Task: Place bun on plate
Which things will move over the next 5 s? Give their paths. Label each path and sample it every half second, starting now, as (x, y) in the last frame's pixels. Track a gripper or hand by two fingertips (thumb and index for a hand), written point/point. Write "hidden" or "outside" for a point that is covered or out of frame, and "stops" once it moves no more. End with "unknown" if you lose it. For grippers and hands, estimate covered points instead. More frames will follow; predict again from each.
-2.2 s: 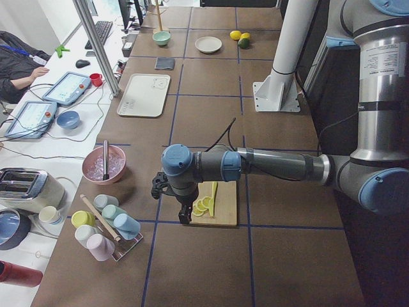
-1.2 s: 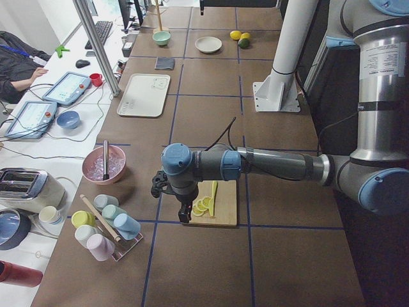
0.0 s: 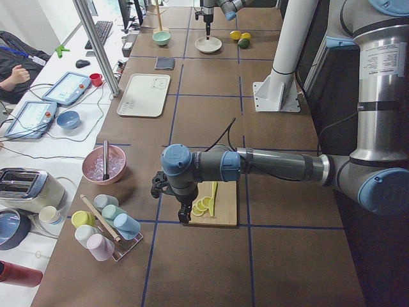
cream round plate: (208, 44) (205, 46) (202, 48) (200, 53) (201, 68) (203, 82) (204, 94) stops
human hand on the left: (21, 66)/(26, 70) (22, 73)/(27, 77) (23, 80)/(29, 83) (24, 86)/(29, 88) (25, 85)/(30, 87) (25, 85)/(30, 87) (25, 85)/(30, 87) (25, 85)/(30, 87) (25, 86)/(30, 88) (25, 84)/(30, 87) (22, 76)/(27, 80)
robot's right gripper: (209, 41)/(208, 36) (209, 41)/(209, 39) (207, 41)/(207, 41) (197, 46)/(197, 46) (196, 65)/(196, 65) (203, 82)/(203, 82) (207, 86)/(207, 86) (205, 86)/(206, 83) (192, 69)/(194, 64) (190, 39)/(190, 33) (199, 16)/(196, 10)

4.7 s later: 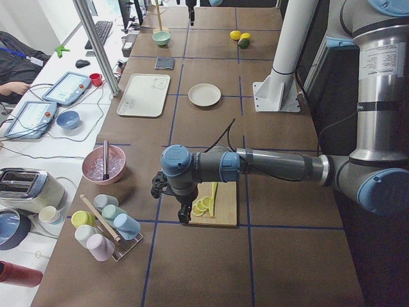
small white bun: hidden hidden hidden hidden (208, 164) (208, 164) (208, 164) (208, 164) (208, 164) (208, 162) (204, 149)
human hand on the left: (25, 83)/(30, 86) (21, 71)/(26, 75) (17, 60)/(21, 65) (13, 50)/(18, 56) stops
robot's left gripper: (189, 219)/(194, 197) (188, 217)/(194, 195) (185, 214)/(191, 192) (172, 205)/(181, 184) (177, 185)/(185, 167) (193, 173)/(196, 157) (206, 168)/(207, 152) (210, 170)/(211, 155) (207, 170)/(208, 157) (207, 168)/(207, 162) (205, 158)/(206, 153)
robot's right gripper: (193, 28)/(191, 21) (203, 11)/(201, 5) (212, 5)/outside stops

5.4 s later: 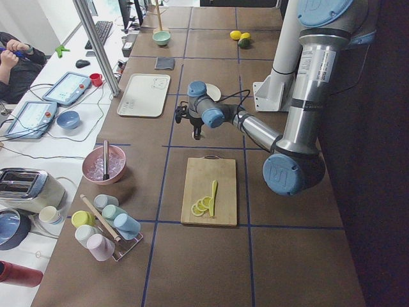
small white bun: (198, 134) (203, 119) (207, 105) (211, 94) stops
robot's left gripper: (198, 141)/(199, 136) (196, 113)/(196, 109) (203, 98)/(203, 94) (211, 97)/(211, 92) (208, 97)/(207, 87) (197, 107)/(200, 96) (178, 151)/(187, 137) (182, 205)/(189, 184) (191, 225)/(195, 202) stops

